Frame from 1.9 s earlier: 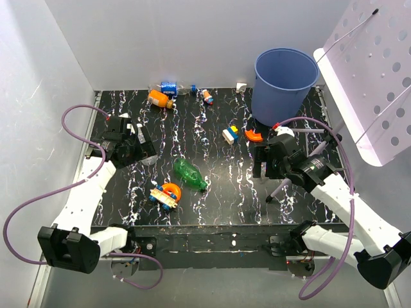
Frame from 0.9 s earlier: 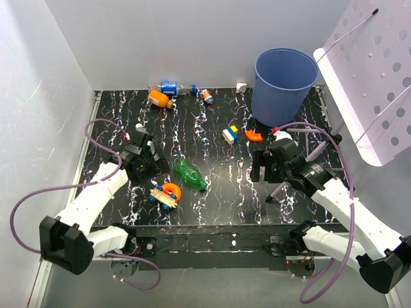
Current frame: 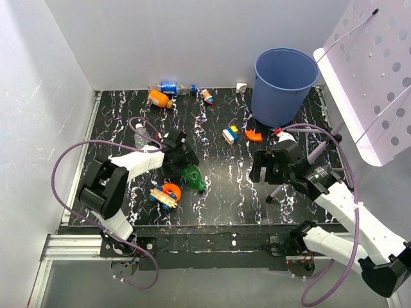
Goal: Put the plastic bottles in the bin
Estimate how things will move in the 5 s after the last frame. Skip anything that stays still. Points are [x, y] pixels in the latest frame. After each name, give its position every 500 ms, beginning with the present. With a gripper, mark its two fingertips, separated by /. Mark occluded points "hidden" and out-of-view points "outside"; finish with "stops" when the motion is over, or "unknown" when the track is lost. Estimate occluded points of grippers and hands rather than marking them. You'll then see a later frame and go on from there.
green plastic bottle: [191, 175] [193, 171] [202, 158] [202, 155] [200, 143] [239, 71] [262, 54] [274, 45] hidden hidden hidden
robot's left gripper: [179, 174]/[196, 165] [188, 167]/[199, 162] [200, 154]/[210, 149] [199, 152]/[208, 146] [193, 149]/[211, 140] [172, 119]/[193, 114] [161, 124]/[182, 116] [161, 129]/[181, 122] [161, 134]/[182, 126] [134, 143]/[155, 133] [129, 159]/[149, 150]
robot's right gripper: [251, 175]/[273, 175] [228, 168]/[247, 169] [202, 169]/[218, 168] [197, 170]/[208, 170] [198, 165]/[204, 165] [230, 95]/[238, 96] [254, 74]/[262, 76] [265, 65]/[273, 67] [271, 65]/[285, 67] [249, 76]/[264, 76] [220, 104]/[236, 102]

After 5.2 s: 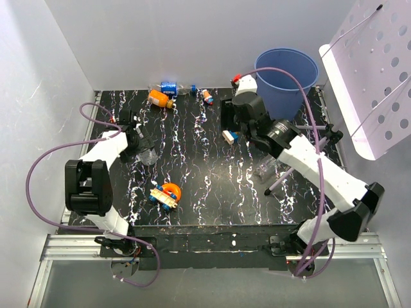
clear plastic bottle: [145, 146] [147, 143] [166, 131] [189, 128] [192, 130] [192, 127] [205, 114] [232, 81] hidden hidden hidden
robot's left gripper: [131, 160]/[149, 150] [147, 152]/[153, 148] [164, 137]/[167, 135] [190, 141]/[193, 141] [191, 142]/[193, 142] [190, 141]/[192, 141] [185, 141]/[197, 141] [183, 135]/[196, 135] [181, 131]/[195, 128] [159, 123]/[175, 113] [146, 117]/[163, 105]
robot's right gripper: [222, 117]/[237, 115] [232, 131]/[247, 131] [219, 124]/[234, 123] [205, 104]/[217, 107] [195, 103]/[202, 106] [196, 100]/[201, 104] [202, 93]/[208, 95] [252, 42]/[261, 43] [270, 3]/[280, 3] [273, 25]/[290, 23] [266, 34]/[285, 33]

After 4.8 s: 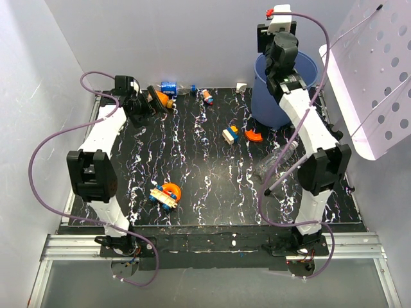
orange plastic bottle: [161, 99] [161, 99] [161, 99] [162, 99] [163, 108] [178, 109] [190, 116] [191, 118] [199, 107] [255, 47] [273, 38]
robot's left gripper: [149, 123]/[166, 111] [148, 113]/[162, 100] [156, 111]/[165, 97] [155, 104]/[161, 90] [158, 108]/[162, 99] [169, 106]/[174, 99] [186, 113]/[191, 108] [188, 116]/[193, 110] [185, 121]/[194, 110] [171, 126]/[182, 114] [173, 127]/[184, 112]
robot's right gripper: [267, 33]/[285, 31] [259, 45]/[278, 44] [258, 67]/[276, 65] [254, 74]/[271, 72] [250, 78]/[267, 77] [219, 102]/[235, 96] [197, 134]/[210, 130] [188, 137]/[200, 134] [193, 131]/[202, 130] [246, 60]/[257, 61] [267, 60]/[277, 61]

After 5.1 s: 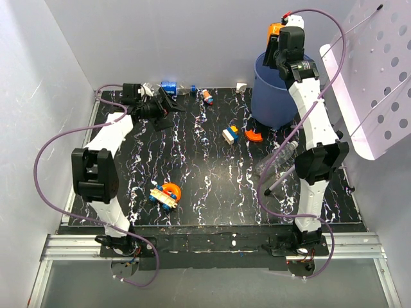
clear bottle with blue label: [172, 89] [172, 89] [172, 89] [172, 89] [173, 89] [175, 95] [190, 92] [192, 97] [195, 95] [208, 83] [260, 44]
robot's left gripper: [173, 124]/[184, 110] [166, 105]/[177, 91] [162, 102]/[171, 87] [162, 98]/[166, 82] [164, 95]/[166, 85] [164, 95]/[166, 91] [180, 86]/[182, 83] [183, 89]/[184, 87] [183, 89]/[185, 87] [180, 101]/[188, 91] [176, 123]/[187, 112]
robot's right gripper: [268, 57]/[279, 59] [269, 55]/[284, 57] [255, 63]/[273, 64] [252, 72]/[270, 73] [251, 79]/[269, 80] [250, 79]/[268, 81] [231, 102]/[247, 99] [210, 129]/[223, 125] [200, 134]/[207, 131] [207, 123]/[213, 122] [256, 71]/[263, 73]

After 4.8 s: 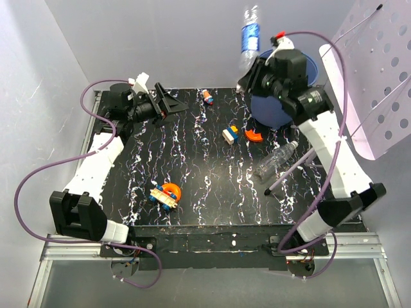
clear bottle with blue label: [250, 44] [279, 44] [288, 58] [292, 75] [294, 83] [294, 83] [294, 83] [294, 83] [295, 83] [296, 83] hidden
clear plastic bottle: [275, 161] [275, 161] [275, 161] [275, 161] [275, 161] [275, 161] [275, 160] [272, 157] [267, 115] [265, 56] [274, 44]
robot's left gripper: [177, 117]/[188, 107] [174, 127]/[187, 116] [170, 122]/[184, 112] [171, 123]/[184, 113] [167, 127]/[180, 118] [170, 133]/[182, 123] [170, 134]/[182, 124] [171, 136]/[183, 126] [173, 139]/[184, 129] stops
robot's right gripper: [241, 82]/[248, 83] [269, 78]/[276, 80] [268, 72]/[285, 77] [249, 94]/[267, 96] [252, 153]/[268, 157] [261, 155]/[276, 162] [259, 161]/[273, 167] [261, 161]/[268, 164] [256, 144]/[264, 146] [260, 59]/[270, 59] [272, 60]/[282, 60]

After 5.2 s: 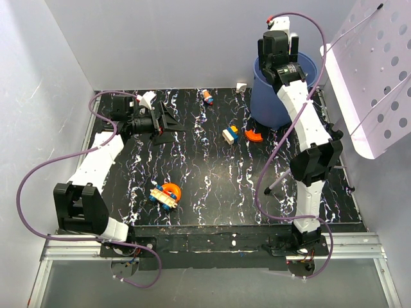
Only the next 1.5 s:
clear plastic bottle: [281, 53] hidden [271, 83] [271, 83]
robot's left gripper: [175, 139]/[185, 128] [169, 139]/[181, 129] [151, 145]/[169, 137] [149, 147]/[167, 139]
robot's right gripper: [271, 60]/[291, 59] [248, 79]/[271, 76] [253, 147]/[276, 145] [257, 161]/[278, 162]

